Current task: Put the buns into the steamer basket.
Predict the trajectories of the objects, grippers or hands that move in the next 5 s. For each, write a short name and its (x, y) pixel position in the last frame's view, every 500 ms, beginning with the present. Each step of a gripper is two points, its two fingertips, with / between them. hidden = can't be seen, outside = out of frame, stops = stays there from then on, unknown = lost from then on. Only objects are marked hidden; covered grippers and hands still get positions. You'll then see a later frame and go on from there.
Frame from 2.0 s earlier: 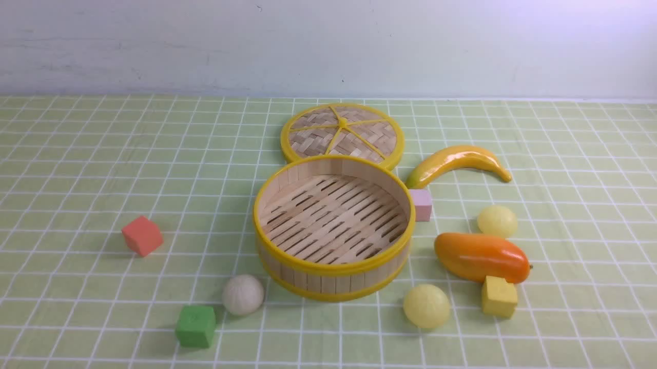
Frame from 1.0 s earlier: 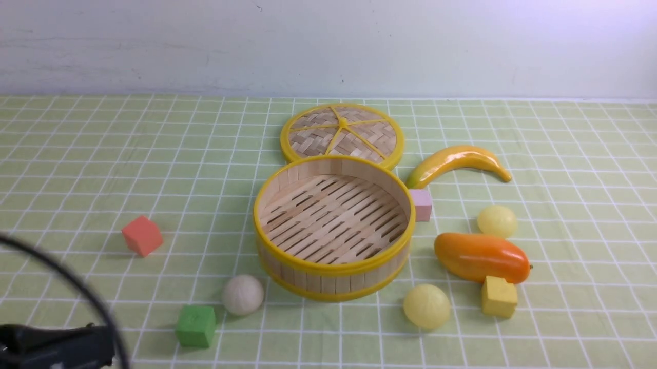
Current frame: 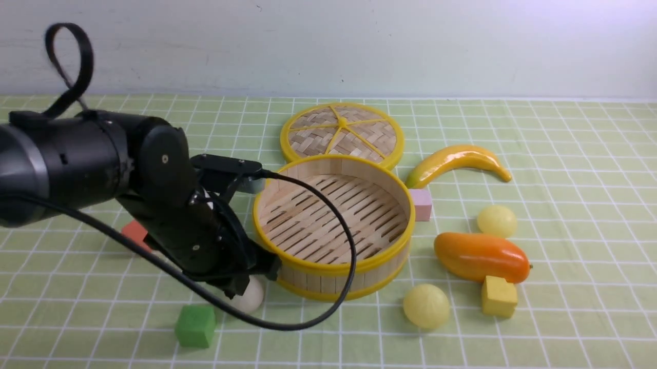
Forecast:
white bun: (243, 294) (243, 296) (242, 298) (253, 264) (274, 246) (299, 232) stops
robot's left gripper: (240, 285)/(245, 287) (242, 280)/(260, 286) (248, 291)/(248, 291) (240, 263)/(240, 263) (294, 209)/(294, 209) (273, 183)/(300, 192) (213, 154)/(213, 154) (91, 336)/(91, 336) (99, 361)/(99, 361) stops
robot's right gripper: outside outside outside outside outside outside outside outside outside (631, 343)/(655, 344) (447, 315)/(467, 308)

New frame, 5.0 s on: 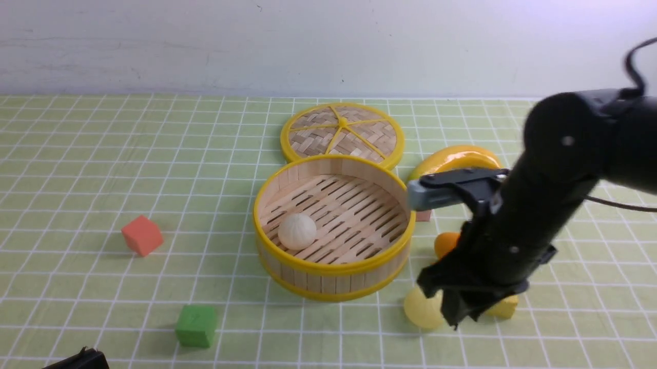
yellow bun: (426, 305) (426, 305) (427, 306) (432, 300) (427, 255) (371, 232) (369, 229) stops
yellow bun: (497, 222) (497, 222) (497, 222) (497, 222) (497, 222) (497, 222) (497, 222) (497, 222) (497, 222) (501, 222) (516, 199)
robot's right gripper: (447, 315)/(467, 308) (414, 290)/(433, 283) (414, 294)/(433, 288) (437, 296)/(438, 295) (414, 218)/(415, 217) (368, 219)/(379, 216) (497, 173)/(535, 168) (489, 199)/(517, 200) (496, 210)/(509, 210) (510, 211)/(510, 211) (516, 186)/(517, 186)

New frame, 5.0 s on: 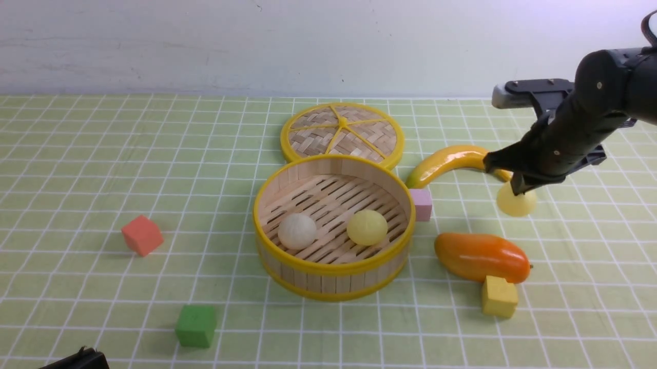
yellow bun: (516, 199) (387, 172) (349, 195) (343, 199) stops
robot's left gripper: (99, 362)/(102, 364) (98, 362)/(103, 365) (98, 362)/(103, 365) (97, 361)/(104, 365) (97, 361)/(105, 366) (96, 361)/(105, 366) (96, 361)/(106, 366) (95, 360)/(106, 367) (95, 360)/(106, 367) outside/(3, 321) outside
robot's right gripper: (516, 186)/(517, 186) (391, 157)/(392, 157) (342, 188)/(350, 187) (359, 154)/(385, 150) (556, 211)/(556, 211) outside outside outside stops

